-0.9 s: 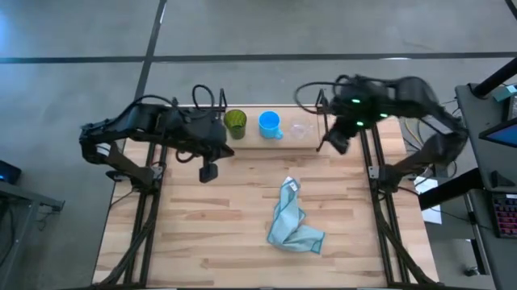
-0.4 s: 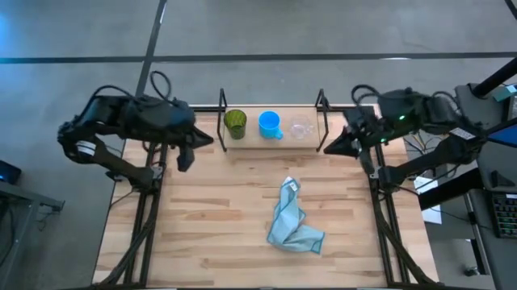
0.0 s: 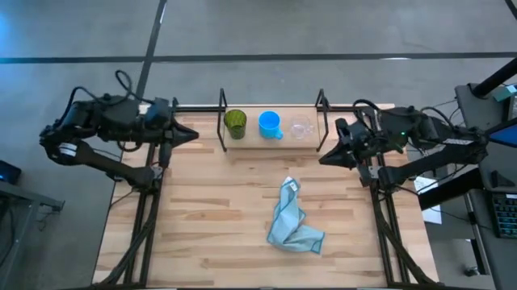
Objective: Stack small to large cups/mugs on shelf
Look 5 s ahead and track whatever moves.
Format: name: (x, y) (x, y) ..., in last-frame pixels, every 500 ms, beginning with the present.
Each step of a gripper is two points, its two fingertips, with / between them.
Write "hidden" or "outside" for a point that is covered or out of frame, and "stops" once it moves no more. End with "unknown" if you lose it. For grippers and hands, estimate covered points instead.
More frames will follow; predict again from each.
robot's left gripper: (199, 133)/(199, 133) (195, 143)/(195, 143) (184, 146)/(184, 147) (178, 151)/(178, 151) (180, 151)/(180, 151) (190, 155)/(190, 155) (199, 162)/(199, 162) (204, 168)/(204, 169) stops
robot's right gripper: (319, 162)/(319, 162) (322, 169)/(322, 169) (327, 167)/(327, 167) (344, 165)/(344, 164) (352, 165)/(352, 165) (341, 170)/(341, 170) (331, 177)/(331, 177) stops

